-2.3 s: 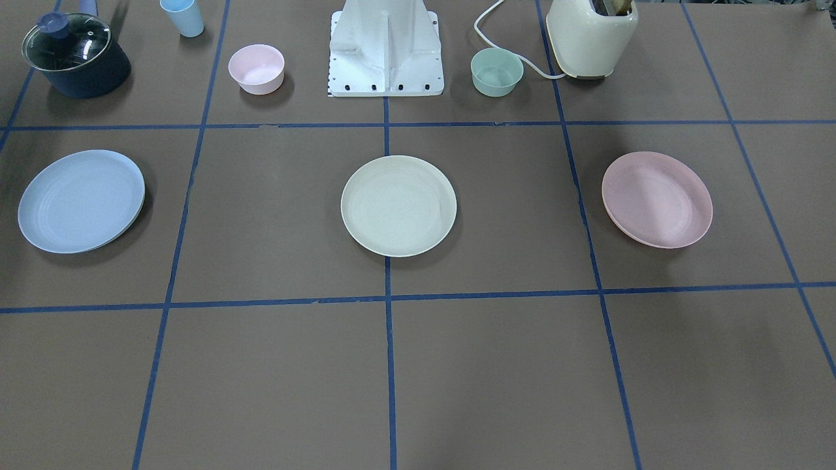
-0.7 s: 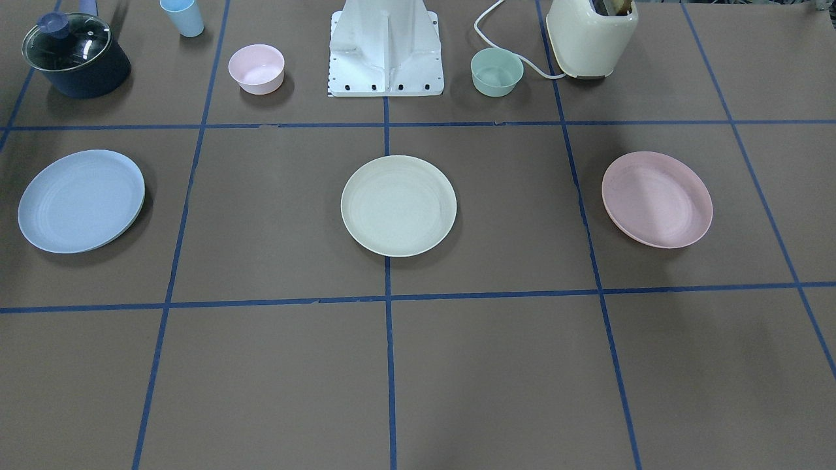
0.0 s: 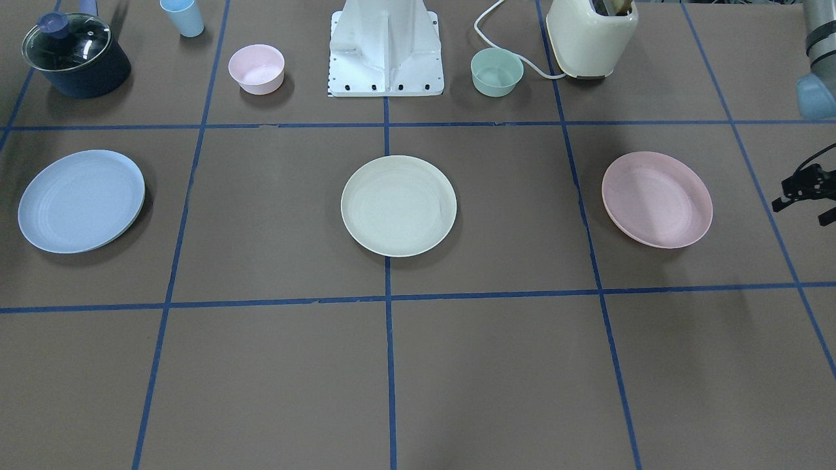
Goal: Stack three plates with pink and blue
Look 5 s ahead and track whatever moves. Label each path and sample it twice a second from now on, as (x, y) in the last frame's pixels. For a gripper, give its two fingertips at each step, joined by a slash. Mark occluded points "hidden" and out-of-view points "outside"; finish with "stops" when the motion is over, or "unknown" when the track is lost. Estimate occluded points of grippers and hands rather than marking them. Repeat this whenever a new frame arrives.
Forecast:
pink plate: (657, 200) (657, 200) (656, 198) (651, 194) (617, 184) (529, 171) (473, 173) (440, 187) (408, 200) (398, 204) (398, 204)
robot's left gripper: (816, 221)/(773, 208) (756, 218)/(717, 205) (732, 215)/(699, 202) (712, 210)/(698, 205) (684, 194)/(682, 194) (610, 177)/(608, 176) (490, 169)/(489, 168) (455, 177)/(453, 177) (453, 186)/(446, 185) (471, 190)/(432, 180) (479, 190)/(438, 180)
robot's right gripper: outside outside outside outside outside outside outside (4, 197)/outside (15, 184)/outside (30, 183)/outside (41, 189)/outside

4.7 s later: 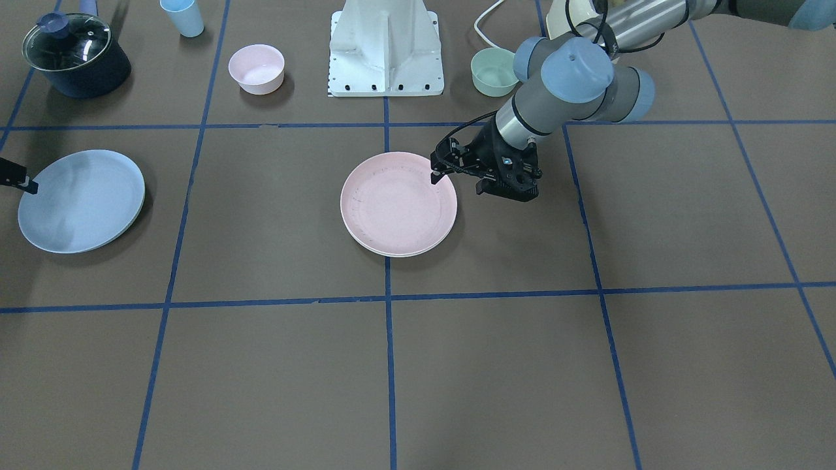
blue plate: (81, 201) (81, 201) (92, 203) (129, 208) (167, 214) (280, 197) (393, 179) (395, 186) (396, 193) stops
robot's left gripper: (475, 190)/(434, 180) (480, 190)/(439, 180) (483, 190)/(441, 180) (502, 193)/(460, 184) (563, 204)/(520, 192) (636, 218)/(591, 205) (650, 221)/(605, 208) (652, 220)/(606, 207) (685, 224)/(638, 209) (805, 224)/(749, 205) outside
robot's right gripper: (35, 185)/outside (46, 192)/(5, 199) (44, 197)/(20, 202) (45, 195)/(43, 195) (108, 199)/(106, 199) (285, 182)/(283, 182) (337, 162)/(335, 162) (341, 169)/(331, 168) (304, 190)/(267, 185) (169, 223)/(124, 223) (15, 221)/outside

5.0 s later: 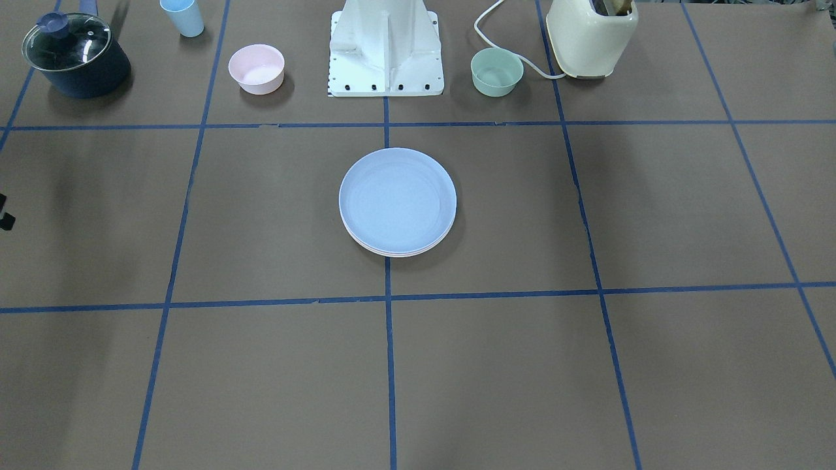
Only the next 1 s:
robot's right gripper: (15, 221)/outside outside outside

